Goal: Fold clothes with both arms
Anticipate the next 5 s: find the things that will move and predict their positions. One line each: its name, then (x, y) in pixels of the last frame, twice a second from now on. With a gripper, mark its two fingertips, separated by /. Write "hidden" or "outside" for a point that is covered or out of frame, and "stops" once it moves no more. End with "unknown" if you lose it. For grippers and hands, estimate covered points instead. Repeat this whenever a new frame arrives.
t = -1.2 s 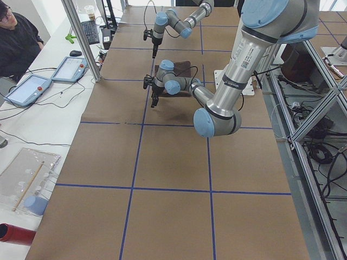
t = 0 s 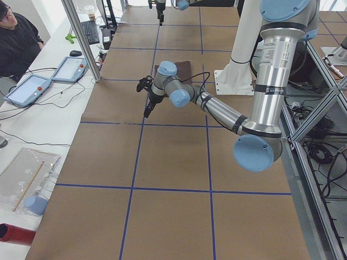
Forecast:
robot's left gripper: (146, 116)/(152, 106) (145, 141)/(151, 128) (153, 165)/(157, 148) (170, 179)/(173, 161) (171, 179)/(173, 161) (169, 180)/(171, 161) (170, 193)/(171, 173) (169, 197)/(170, 177) (166, 196)/(168, 175) stops
robot's right gripper: (160, 26)/(159, 20) (170, 11)/(168, 6) (177, 7)/(176, 3) stops

